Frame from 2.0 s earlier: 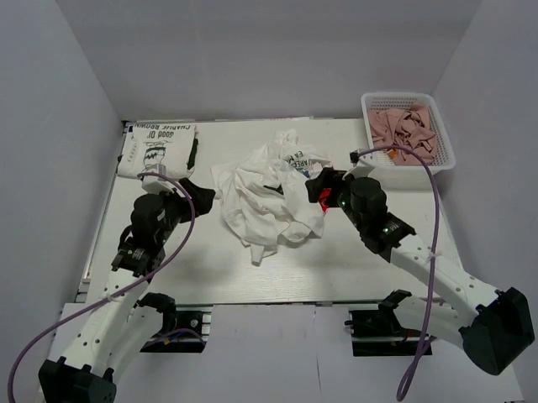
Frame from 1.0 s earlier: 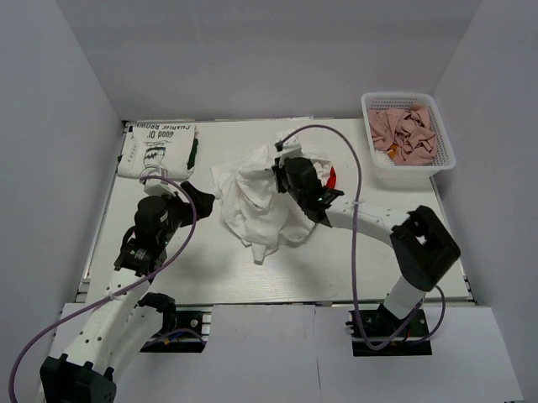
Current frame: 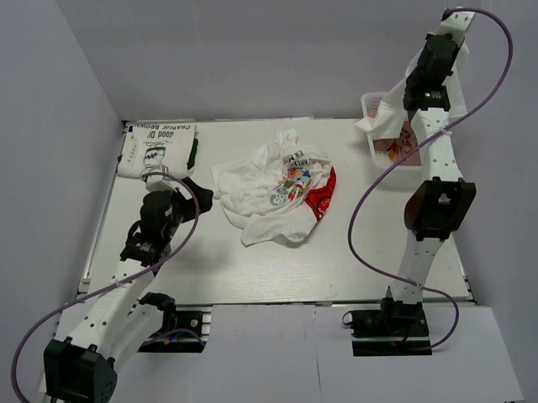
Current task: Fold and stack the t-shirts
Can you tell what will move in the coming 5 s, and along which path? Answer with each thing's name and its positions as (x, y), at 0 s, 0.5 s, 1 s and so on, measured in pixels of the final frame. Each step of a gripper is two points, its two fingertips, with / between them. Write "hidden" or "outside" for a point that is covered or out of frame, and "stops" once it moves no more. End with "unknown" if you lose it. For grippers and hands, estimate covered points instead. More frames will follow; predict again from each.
white t-shirt with small dark mark: (412, 101) (407, 125) (406, 132) (405, 131) (405, 131) (405, 131) (403, 136) hidden hidden hidden hidden
white t-shirt with colorful cartoon print: (273, 175) (273, 175) (273, 175) (273, 175) (285, 156) (406, 58) (423, 123) (417, 133) (413, 136) stops
white t-shirt with red Coca-Cola print: (277, 194) (277, 194) (277, 194) (277, 194) (277, 194) (277, 194) (277, 194) (277, 194) (277, 194) (279, 189) (282, 178)
robot's left gripper: (188, 200)/(211, 191) (193, 201)/(215, 192) (192, 201)/(214, 192) (188, 208)/(210, 199) (183, 213)/(205, 201) (181, 215)/(203, 202) (182, 216)/(204, 204) (179, 213)/(201, 200) (186, 204)/(209, 192) (204, 190)/(227, 181) (224, 173)/(224, 173)
robot's right gripper: (451, 48)/(451, 48) (388, 120)/(412, 125) (297, 128)/(319, 118) (285, 157)/(294, 153) (309, 95)/(309, 95) (442, 2)/(442, 2) (431, 74)/(431, 74) (395, 116)/(420, 123) (322, 127)/(350, 128) (327, 179)/(351, 182) (332, 182)/(340, 183)

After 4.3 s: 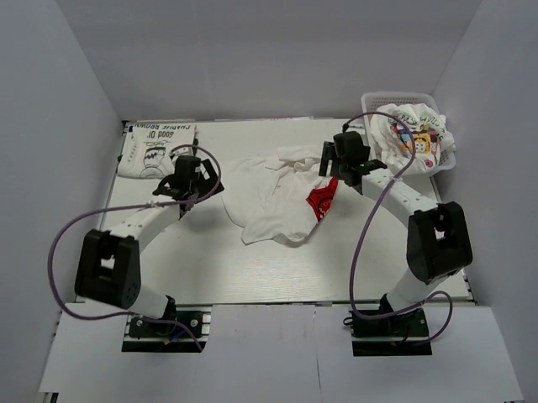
white t-shirt with red Coca-Cola print: (277, 194) (281, 183) (284, 172) (286, 158) (282, 165) (282, 204) (285, 226) (286, 228) (286, 228) (287, 206) (294, 180)
robot's left gripper: (196, 196)/(219, 186) (211, 184)/(230, 177) (226, 171)/(226, 171) (208, 122)/(208, 122) (147, 115)/(147, 115) (167, 119)/(167, 119) (177, 185)/(200, 172) (201, 206)/(224, 196) (201, 207)/(224, 198) (198, 206)/(221, 196) (192, 202)/(216, 193)
robot's right gripper: (326, 169)/(351, 171) (327, 186)/(350, 189) (337, 177)/(337, 177) (360, 135)/(360, 135) (394, 122)/(394, 122) (355, 127)/(355, 127) (327, 190)/(352, 190) (328, 264)/(354, 266) (339, 277)/(339, 277) (319, 157)/(319, 157) (330, 84)/(356, 86)

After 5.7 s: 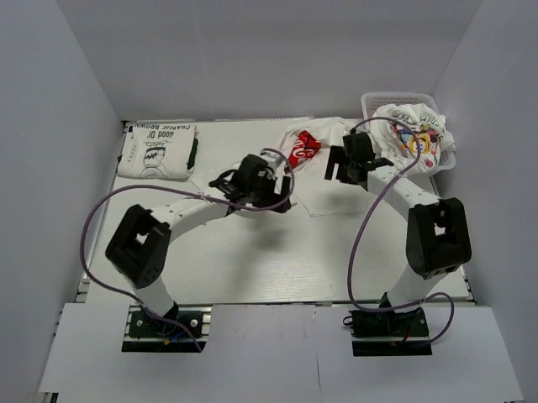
white t-shirt with red Coca-Cola print: (298, 170) (298, 170) (298, 170) (292, 180) (290, 181) (305, 148) (288, 180) (275, 233) (273, 239) stops
robot's left gripper: (266, 199)/(289, 205) (277, 194)/(295, 201) (274, 182)/(274, 182) (239, 123)/(239, 123) (219, 98)/(219, 98) (180, 61)/(180, 61) (123, 43)/(123, 43) (203, 152)/(227, 149) (224, 204)/(249, 199) (236, 265)/(259, 266) (243, 260)/(246, 260)
robot's right gripper: (330, 174)/(355, 179) (343, 187)/(366, 195) (343, 194)/(350, 197) (366, 210)/(366, 210) (396, 215)/(396, 215) (448, 180)/(448, 180) (493, 171)/(493, 171) (393, 199)/(393, 199) (382, 199)/(382, 199) (386, 197)/(386, 197) (387, 200)/(387, 200)

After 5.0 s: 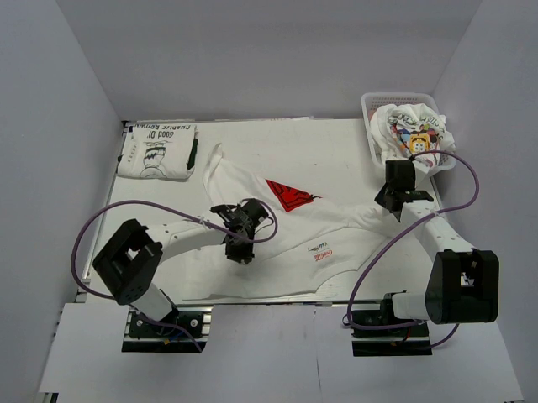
white t-shirt with red Coca-Cola print: (273, 239) (273, 239) (279, 238) (321, 168) (273, 160) (297, 185) (306, 218) (298, 218) stops
robot's left gripper: (242, 261)/(247, 262) (245, 256)/(245, 256) (249, 188)/(249, 188) (176, 80)/(176, 80) (55, 65)/(55, 65) (69, 50)/(69, 50) (209, 108)/(209, 108) (198, 134)/(222, 131) (205, 154)/(231, 150) (207, 174)/(230, 167) (197, 178)/(218, 168)
robot's right gripper: (387, 200)/(387, 200) (387, 198)/(387, 198) (394, 177)/(394, 177) (470, 91)/(470, 91) outside outside (374, 92)/(374, 92) (339, 118)/(364, 117) (339, 158)/(364, 161) (335, 170)/(358, 172) (330, 154)/(351, 157)

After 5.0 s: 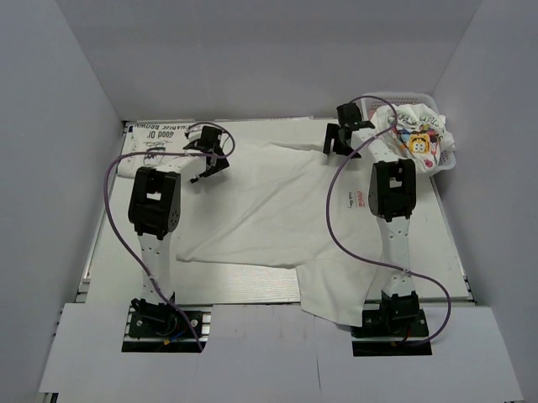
white t-shirt with red Coca-Cola print: (297, 215) (295, 204) (294, 201) (294, 201) (294, 201) (294, 201) (294, 201) (293, 197) (291, 190) (287, 181) (284, 174)
robot's left gripper: (197, 178)/(218, 168) (199, 169)/(219, 158) (183, 180)/(205, 165) (175, 252)/(195, 233) (183, 256)/(192, 246) (188, 245)/(188, 245) (187, 238)/(187, 238) (191, 236)/(191, 236) (193, 212)/(193, 212) (197, 181)/(197, 181) (191, 174)/(209, 159)
robot's right gripper: (330, 154)/(351, 157) (327, 144)/(347, 146) (307, 146)/(330, 139) (324, 175)/(350, 176) (327, 210)/(353, 212) (316, 277)/(341, 268) (321, 298)/(338, 291) (329, 286)/(329, 286) (333, 232)/(333, 232) (338, 192)/(338, 192) (335, 168)/(342, 166)

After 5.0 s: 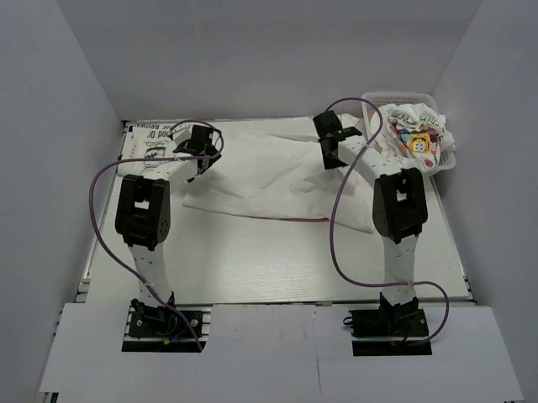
white t-shirt with red Coca-Cola print: (284, 174) (284, 174) (284, 174) (283, 174) (282, 176) (281, 188) (282, 213) stops
robot's left gripper: (191, 174)/(209, 159) (193, 183)/(213, 169) (199, 191)/(219, 178) (195, 193)/(216, 180) (194, 196)/(215, 183) (191, 214)/(212, 200) (186, 241)/(207, 225) (180, 186)/(200, 169) (191, 168)/(210, 157) (197, 169)/(207, 164) (202, 167)/(202, 167)
robot's right gripper: (335, 168)/(342, 166) (324, 183)/(349, 182) (306, 186)/(328, 189) (297, 151)/(317, 157) (322, 180)/(345, 186) (339, 213)/(358, 226) (351, 238)/(371, 253) (347, 190)/(369, 200) (338, 158)/(361, 165) (330, 146)/(352, 152) (330, 157)/(351, 163)

